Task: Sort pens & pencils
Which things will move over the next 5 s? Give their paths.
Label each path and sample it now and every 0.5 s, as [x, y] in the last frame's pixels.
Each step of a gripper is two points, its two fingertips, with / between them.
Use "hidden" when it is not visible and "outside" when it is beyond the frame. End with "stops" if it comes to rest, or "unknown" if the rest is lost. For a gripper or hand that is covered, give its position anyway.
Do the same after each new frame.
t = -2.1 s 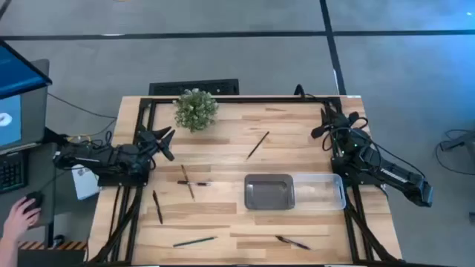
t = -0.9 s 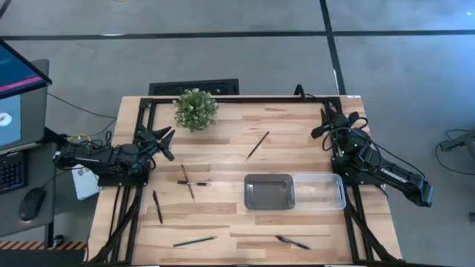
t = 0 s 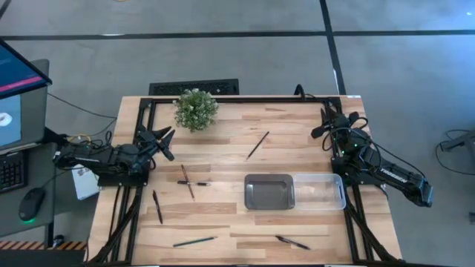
robot's right gripper: [320, 109]/[326, 107] [320, 109]/[326, 107] [320, 109]/[326, 107] [320, 109]/[326, 107] [314, 111]/[319, 107] [307, 105]/[311, 99] [287, 130]/[289, 123] [293, 184]/[295, 177] [294, 220]/[298, 213] [293, 235]/[299, 228] [282, 242]/[288, 232]

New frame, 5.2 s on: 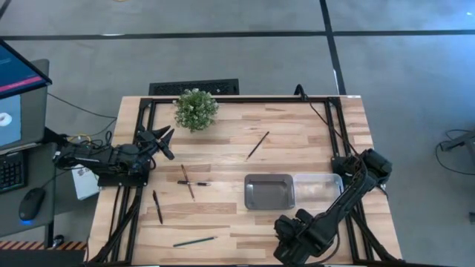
robot's right gripper: [282, 242]/[287, 232] [283, 242]/[287, 232] [282, 247]/[285, 238] [282, 247]/[286, 238] [285, 242]/[288, 234] [283, 239]/[286, 233] [284, 236]/[286, 232] [284, 236]/[286, 233] [284, 235]/[285, 231] [300, 220]/[302, 217] [312, 196]/[314, 193]

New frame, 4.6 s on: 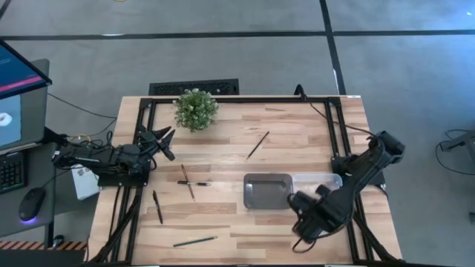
robot's right gripper: [307, 213]/[309, 210] [310, 194]/[312, 191] [313, 191]/[315, 188] [311, 195]/[313, 193] [310, 199]/[312, 196] [312, 199]/[314, 197] [312, 200]/[315, 197] [313, 203]/[317, 198] [301, 191]/[306, 186] [269, 144]/[273, 141] [259, 136]/[262, 130]

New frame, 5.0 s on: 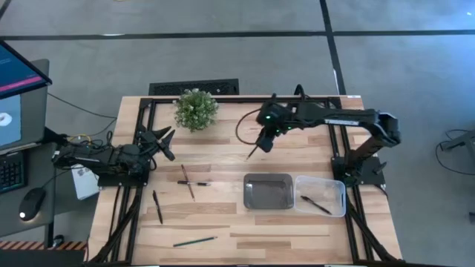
robot's right gripper: [259, 136]/[262, 130] [255, 137]/[256, 132] [255, 140]/[257, 129] [251, 139]/[252, 127] [259, 141]/[260, 130] [263, 148]/[262, 137] [262, 152]/[261, 142] [262, 152]/[262, 142] [262, 152]/[262, 146] stops

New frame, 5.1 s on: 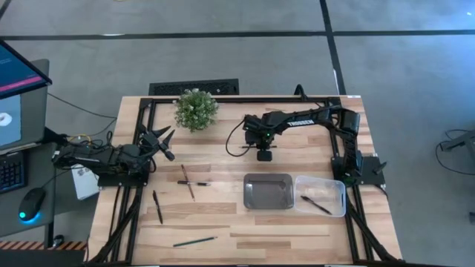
dark pencil: [258, 147] [260, 143] [262, 154] [264, 182] [270, 192] [271, 192] [268, 191] [267, 191] hidden hidden hidden
robot's right gripper: [261, 149]/[261, 147] [261, 145]/[261, 143] [262, 156]/[262, 154] [265, 182]/[265, 180] [270, 189]/[270, 187] [272, 189]/[271, 187] [271, 190]/[270, 187] [267, 191]/[266, 189] stops

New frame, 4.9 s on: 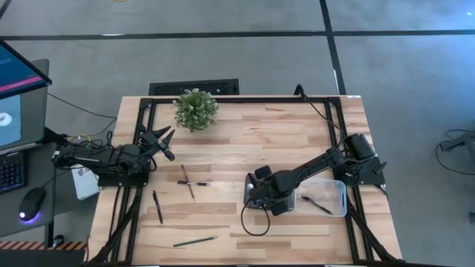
robot's left gripper: [171, 127]/[174, 130] [171, 127]/[174, 130] [171, 127]/[174, 130] [171, 127]/[174, 130] [171, 127]/[174, 130] [171, 127]/[178, 134] [179, 150]/[182, 160] [183, 163]/[184, 172] [185, 169]/[185, 179] [182, 175]/[182, 184] [182, 174]/[183, 184]
robot's right gripper: [266, 193]/[265, 190] [270, 189]/[269, 186] [257, 174]/[256, 171] [264, 138]/[265, 134] [282, 128]/[283, 125] stops

